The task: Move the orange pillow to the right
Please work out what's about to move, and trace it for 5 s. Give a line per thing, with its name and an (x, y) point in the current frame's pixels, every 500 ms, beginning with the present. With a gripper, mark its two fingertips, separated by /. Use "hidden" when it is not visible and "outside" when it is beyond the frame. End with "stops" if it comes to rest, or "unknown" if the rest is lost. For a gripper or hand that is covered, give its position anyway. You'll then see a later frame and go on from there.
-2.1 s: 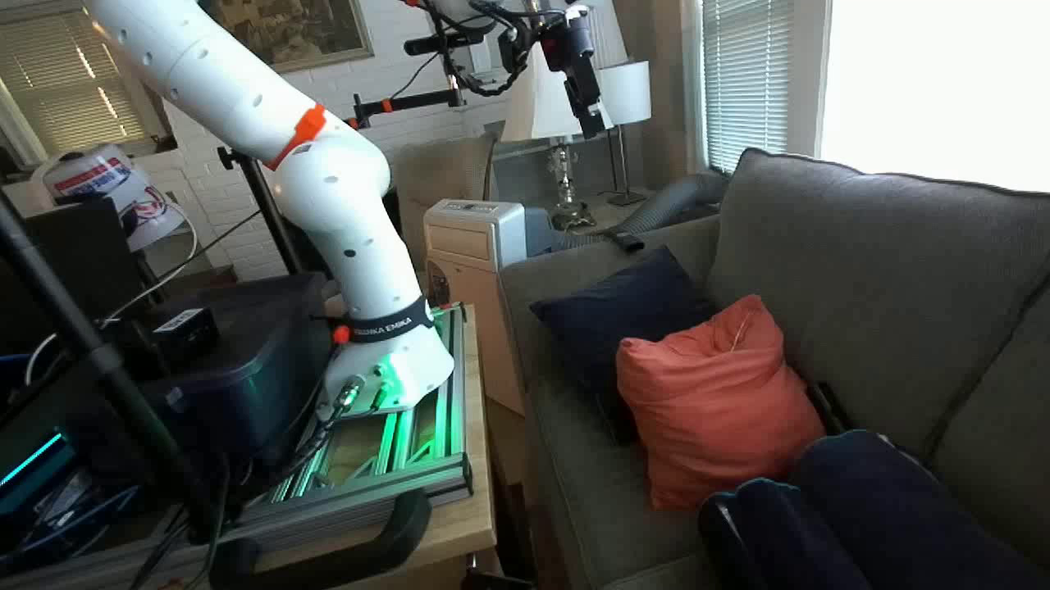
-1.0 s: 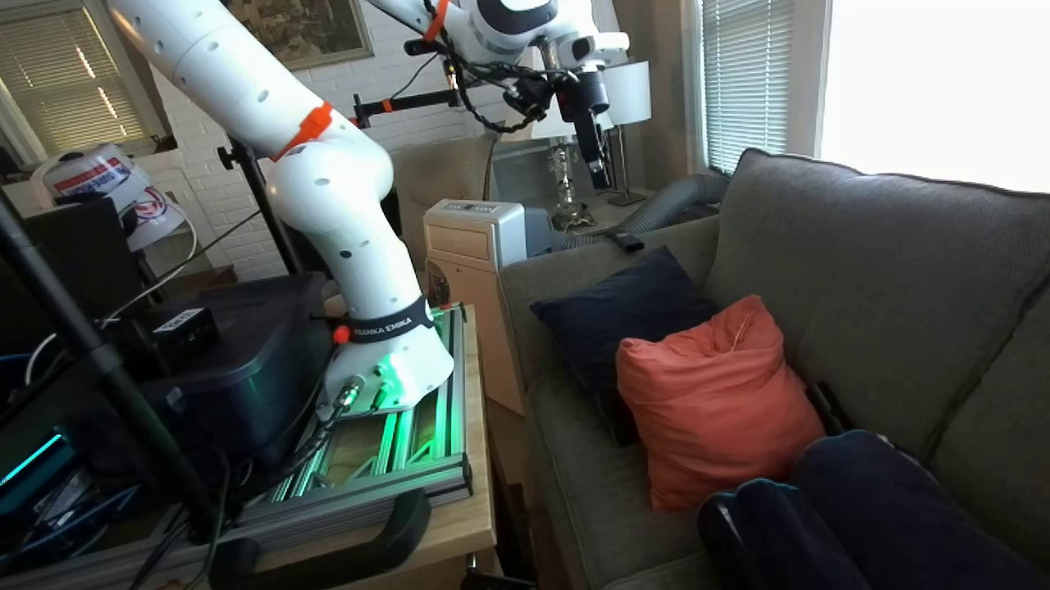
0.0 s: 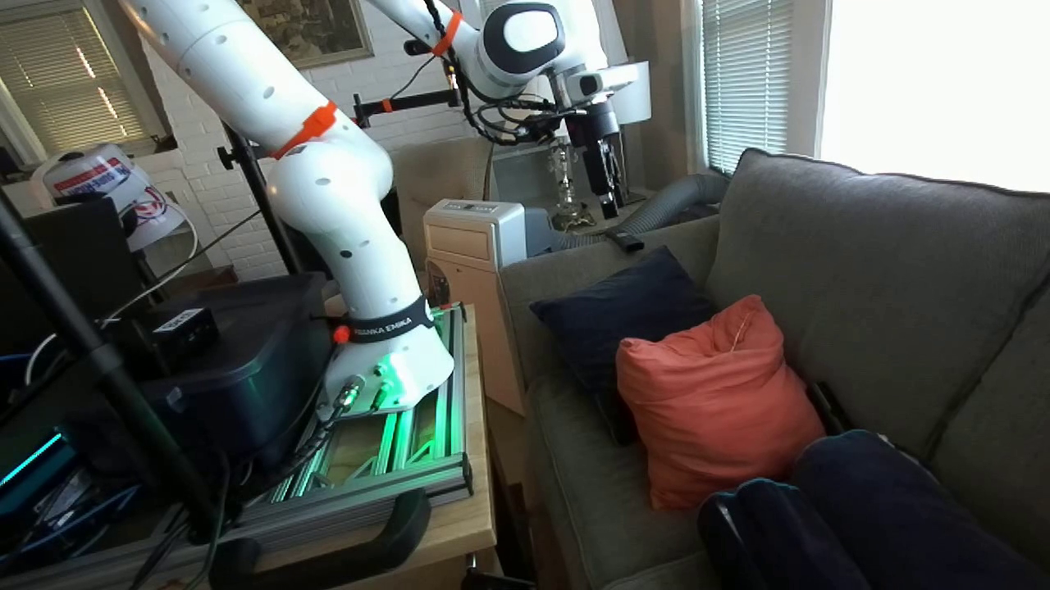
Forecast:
gripper: (614, 218)/(619, 209) (614, 218)/(619, 209) (614, 218)/(619, 209) (621, 220)/(627, 209) (624, 268)/(632, 248) (647, 294)/(643, 272) (650, 296)/(638, 274) (643, 313)/(625, 289) (650, 328)/(624, 307) (659, 359)/(632, 339) (655, 373)/(640, 359)

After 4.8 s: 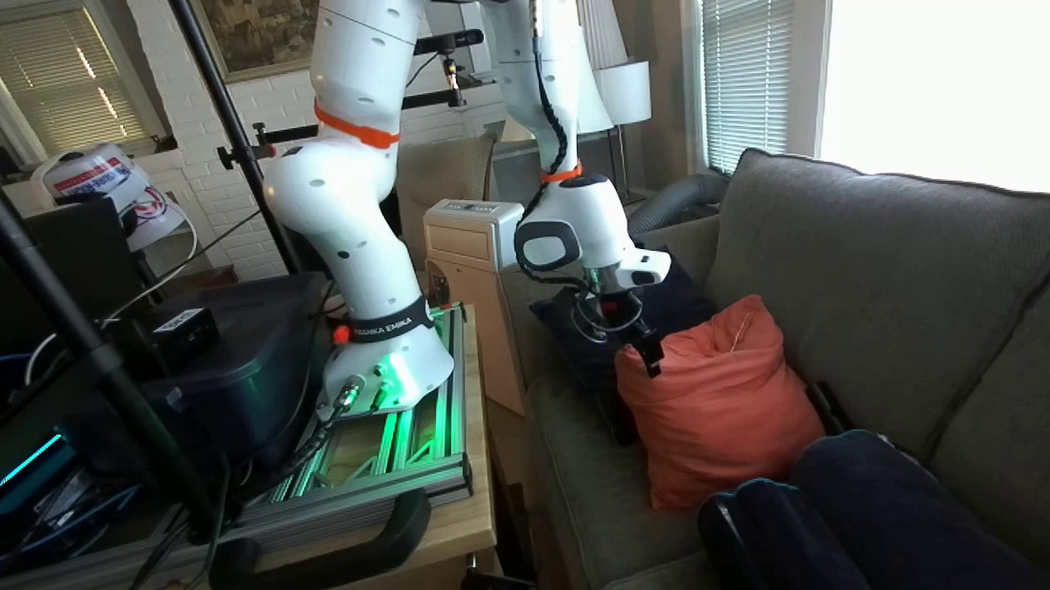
orange pillow: (719, 403) (721, 403) (730, 403) (738, 402) (744, 394) (753, 374) (762, 345) (766, 339) (788, 322) (872, 340) (966, 364)
gripper: (655, 373)/(633, 354) (658, 371)/(653, 364) (691, 376)/(690, 373) (729, 341)/(728, 338) (756, 304)/(755, 301) (784, 278)/(783, 275) (794, 241)/(793, 237) (800, 233)/(799, 229) (838, 214)/(836, 210) (907, 184)/(905, 181) (1018, 145)/(1013, 143)

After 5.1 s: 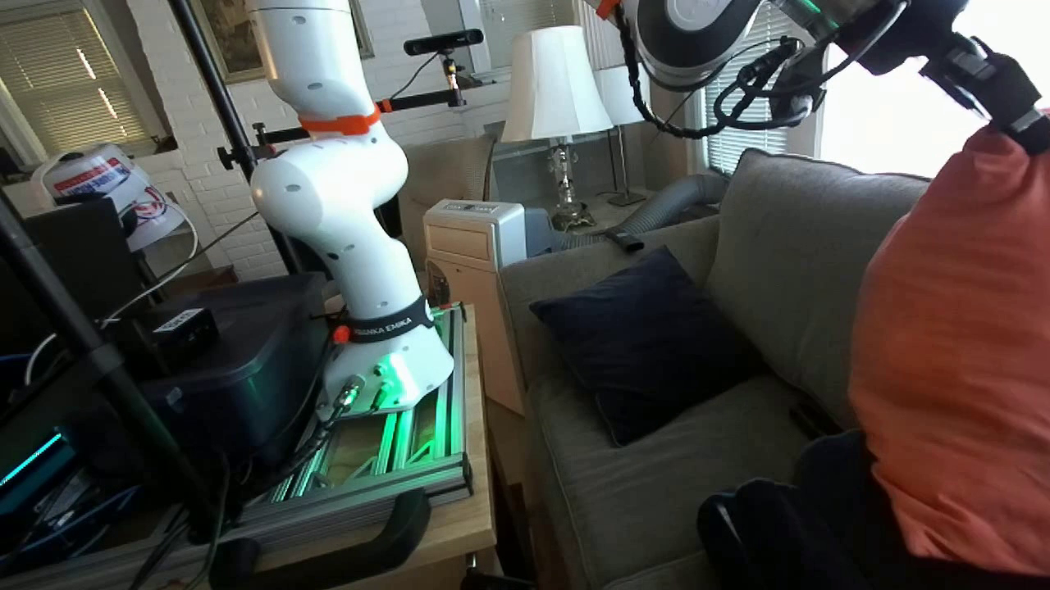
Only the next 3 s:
orange pillow: (991, 370) (993, 396) (935, 427) (819, 468) (822, 470) stops
gripper: outside/(1047, 140) outside outside/(1045, 161) outside/(1014, 138) (1027, 169)/(976, 163) (851, 235)/(846, 215) (799, 219)/(791, 187)

